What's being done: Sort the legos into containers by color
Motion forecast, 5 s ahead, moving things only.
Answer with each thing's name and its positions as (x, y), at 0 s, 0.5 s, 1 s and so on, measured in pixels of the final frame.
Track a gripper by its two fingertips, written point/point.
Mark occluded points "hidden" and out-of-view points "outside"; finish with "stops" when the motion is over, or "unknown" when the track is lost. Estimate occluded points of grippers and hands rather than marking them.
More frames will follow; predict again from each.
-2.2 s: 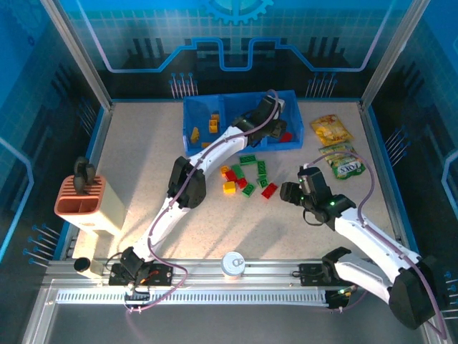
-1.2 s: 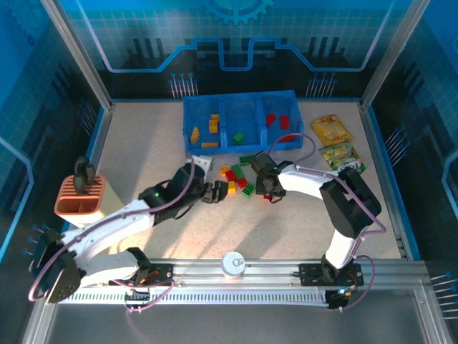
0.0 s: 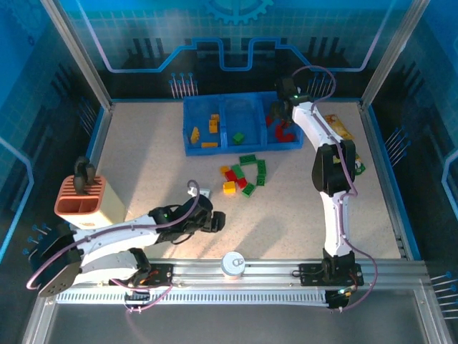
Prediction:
long red lego brick: (279, 131) (270, 135) stops
large yellow lego brick: (229, 188) hidden (229, 191) hidden hidden hidden hidden hidden (204, 128) stops
robot's left gripper: (201, 215)/(221, 218) (219, 190)/(237, 191) (222, 183)/(235, 185) (216, 188)/(232, 190) (220, 193)/(232, 194) (214, 182)/(220, 182) (202, 129)/(208, 128) (193, 131)/(213, 128) (188, 169)/(208, 167) (176, 192)/(195, 188) (174, 192)/(193, 188)
robot's right gripper: (276, 115)/(296, 118) (274, 122)/(297, 126) (278, 168)/(301, 172) (281, 173)/(303, 177) (283, 174)/(306, 178) (284, 176)/(306, 180) (276, 180)/(298, 183) (264, 186)/(286, 187) (234, 181)/(253, 174) (224, 184)/(239, 176) (227, 180)/(233, 176)

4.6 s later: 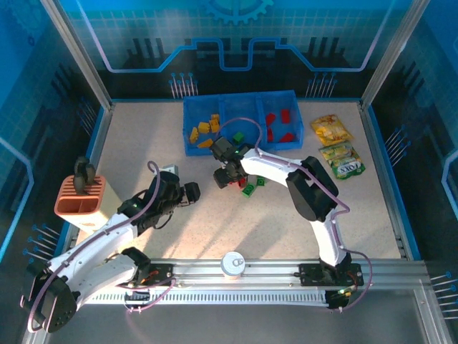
red lego brick: (232, 178) hidden hidden hidden hidden (275, 131) stops
small yellow lego brick: hidden hidden hidden (225, 171) (225, 171) hidden hidden hidden (193, 145) hidden (193, 145)
robot's left gripper: (176, 192)/(195, 188) (174, 192)/(192, 188) (177, 192)/(195, 189) (197, 190)/(216, 189) (215, 179)/(232, 178) (217, 171)/(231, 170) (217, 171)/(226, 171) (195, 138)/(203, 137) (186, 132)/(206, 128) (174, 143)/(194, 137) (165, 162)/(185, 157)
robot's right gripper: (223, 182)/(238, 174) (226, 181)/(232, 178) (233, 165)/(238, 162) (283, 122)/(289, 121) (275, 123)/(286, 123) (277, 125)/(290, 125) (277, 145)/(290, 146) (258, 169)/(272, 167) (237, 184)/(252, 179) (235, 182)/(247, 176) (237, 179)/(242, 177)

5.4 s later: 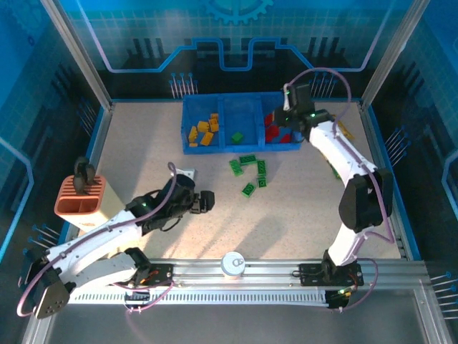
green lego brick: (248, 190) (248, 190) (248, 190) hidden hidden hidden hidden hidden (248, 125) stops
robot's left gripper: (189, 195)/(210, 196) (208, 207)/(228, 213) (223, 197)/(244, 204) (238, 189)/(255, 196) (241, 190)/(253, 194) (241, 166)/(248, 168) (234, 117)/(242, 118) (232, 120)/(241, 121) (229, 120)/(244, 122) (220, 129)/(237, 133) (201, 180)/(218, 184)
robot's right gripper: (278, 116)/(283, 116) (275, 124)/(284, 124) (275, 121)/(292, 121) (281, 146)/(299, 147) (285, 164)/(303, 166) (284, 172)/(302, 173) (271, 203)/(288, 202) (267, 212)/(284, 210) (264, 205)/(282, 203) (257, 186)/(275, 184) (251, 180)/(266, 178)

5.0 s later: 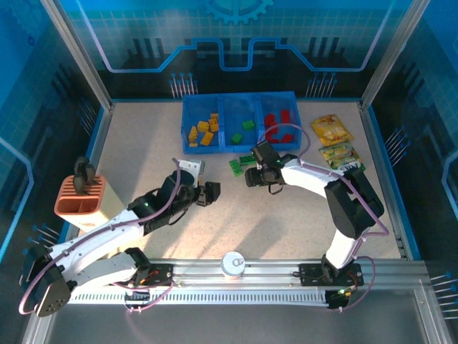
robot's left gripper: (201, 181)/(217, 184) (197, 190)/(213, 193) (198, 193)/(215, 196) (195, 197)/(211, 199) (193, 198)/(210, 200) (192, 199)/(208, 202) (191, 200)/(207, 202) (192, 201)/(207, 204) (192, 204)/(208, 207) (208, 194)/(228, 198) (227, 176)/(246, 178)
robot's right gripper: (251, 180)/(266, 178) (250, 185)/(265, 181) (244, 181)/(260, 177) (244, 189)/(258, 185) (244, 191)/(251, 188) (239, 186)/(245, 184) (233, 169)/(239, 167) (236, 139)/(242, 137) (232, 139)/(247, 135) (246, 158)/(263, 154) (265, 177)/(285, 175)

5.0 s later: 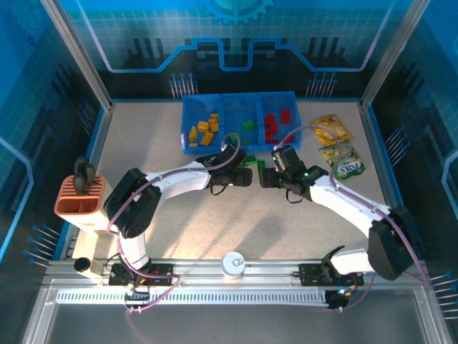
robot's left gripper: (227, 176)/(246, 178) (230, 172)/(246, 173) (229, 172)/(236, 173) (226, 168)/(233, 168) (234, 141)/(241, 142) (237, 136)/(243, 137) (235, 132)/(250, 134) (223, 128)/(240, 130) (207, 158)/(223, 160) (189, 180)/(205, 182) (186, 184)/(202, 185)
robot's right gripper: (265, 177)/(284, 175) (277, 183)/(296, 183) (276, 183)/(296, 183) (275, 184)/(294, 185) (274, 187)/(293, 187) (275, 190)/(294, 190) (274, 190)/(293, 190) (267, 189)/(286, 188) (255, 175)/(271, 174) (257, 174)/(270, 173) (261, 176)/(268, 175)

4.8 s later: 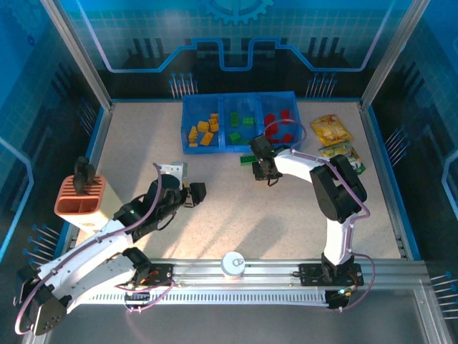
robot's left gripper: (186, 184)/(202, 185) (186, 188)/(202, 188) (184, 191)/(199, 190) (182, 191)/(198, 190) (183, 192)/(198, 191) (183, 191)/(198, 191) (182, 191)/(198, 191) (182, 191)/(198, 191) (182, 191)/(198, 191) (182, 196)/(198, 196) (185, 202)/(200, 203)
robot's right gripper: (261, 175)/(268, 174) (258, 169)/(265, 168) (246, 140)/(253, 139) (240, 132)/(258, 128) (243, 148)/(262, 143) (240, 158)/(262, 154) (240, 165)/(260, 161) (242, 165)/(257, 163) (242, 171)/(256, 168) (237, 148)/(251, 145) (236, 132)/(250, 129)

